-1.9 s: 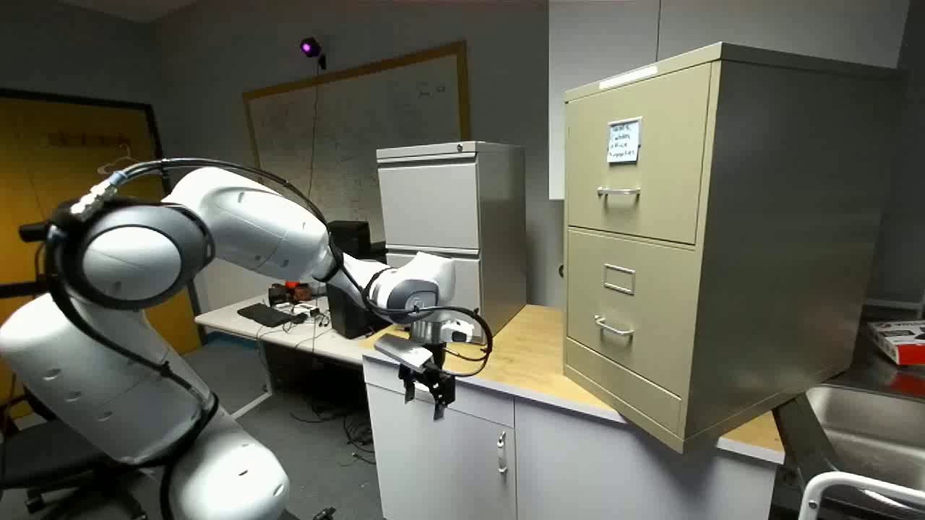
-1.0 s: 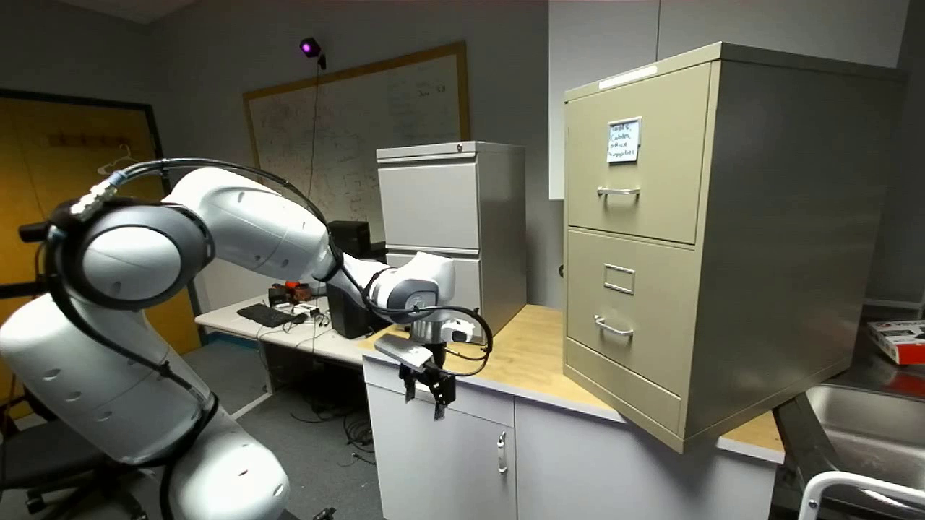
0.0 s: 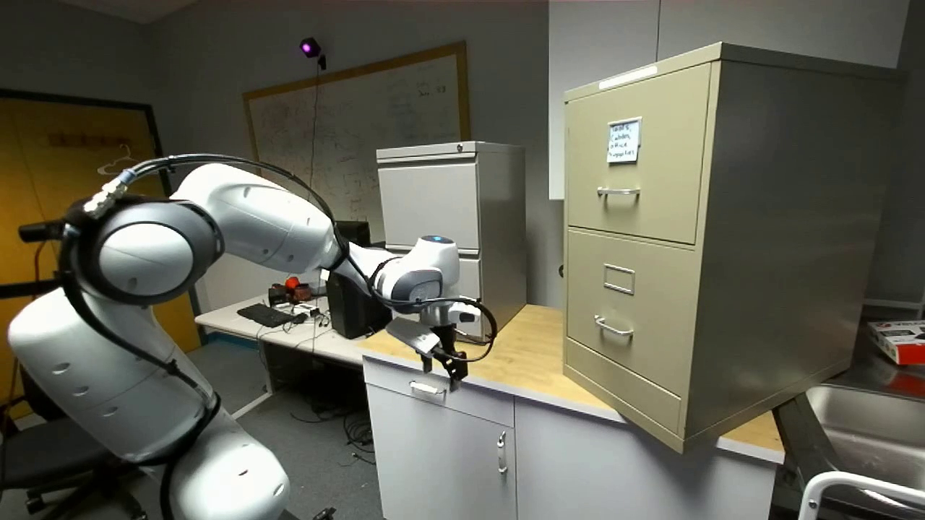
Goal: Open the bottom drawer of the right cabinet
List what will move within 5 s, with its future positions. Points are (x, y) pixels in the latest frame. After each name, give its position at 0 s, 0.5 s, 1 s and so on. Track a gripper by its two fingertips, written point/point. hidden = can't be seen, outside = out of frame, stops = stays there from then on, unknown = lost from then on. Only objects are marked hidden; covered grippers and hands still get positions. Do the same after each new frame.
gripper: (453, 390)/(428, 374) (495, 357)/(472, 337) (542, 342)/(522, 315) (583, 344)/(565, 311) (613, 351)/(598, 314) (627, 351)/(610, 315) (627, 359)/(610, 325) (618, 350)/(611, 333) (612, 337)/(611, 335) stops

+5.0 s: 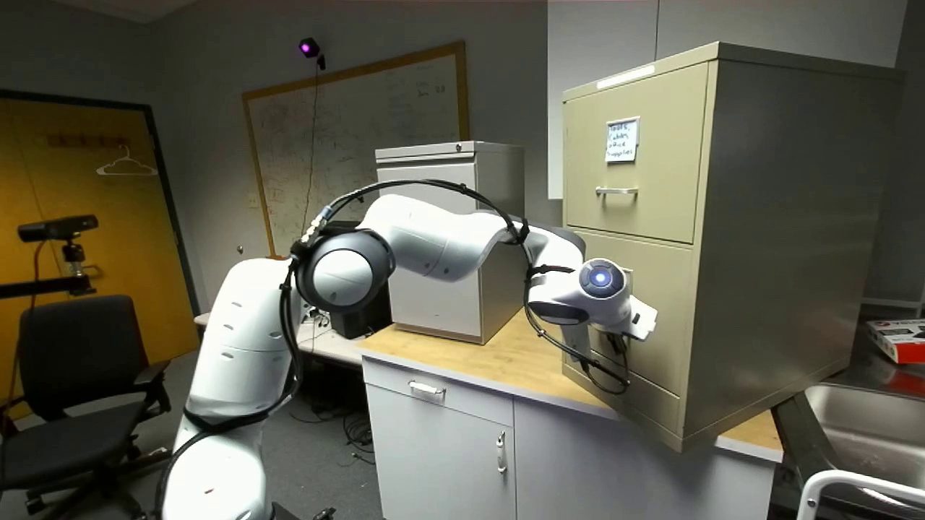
beige metal file drawer: (626, 305) (626, 305) (626, 305) (621, 308) (612, 314) (602, 321) (590, 327) (578, 333) (569, 337) stops
gripper: (611, 335)/(611, 334) (608, 333)/(608, 332) (604, 330)/(603, 328) (596, 330)/(595, 328) (571, 335)/(571, 334) (549, 344)/(549, 343) (526, 353)/(526, 352) (504, 360)/(504, 358) (490, 365)/(490, 363) (495, 383)/(491, 361) (499, 398)/(492, 359)

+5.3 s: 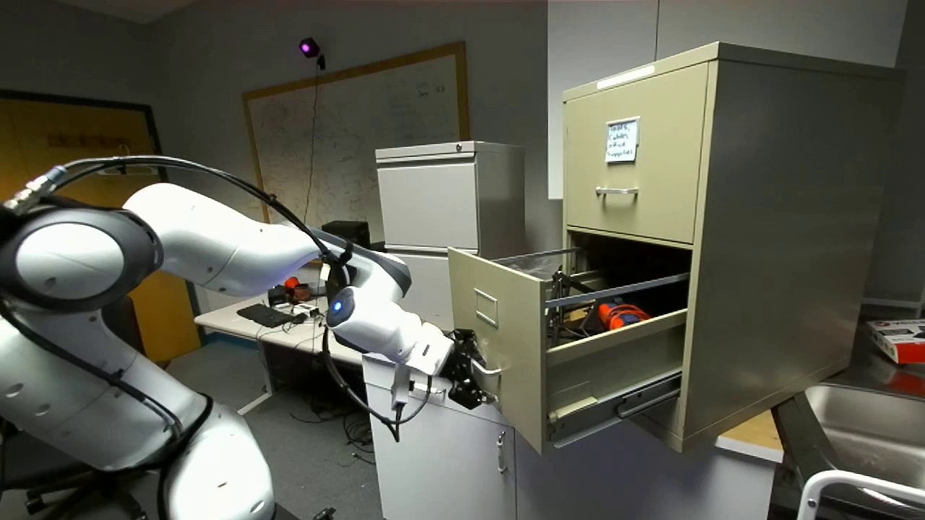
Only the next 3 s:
gripper: (492, 399)/(487, 361) (466, 407)/(469, 367) (471, 403)/(478, 364) (480, 399)/(484, 363) (477, 402)/(484, 364) (464, 396)/(469, 358) (446, 392)/(449, 354)

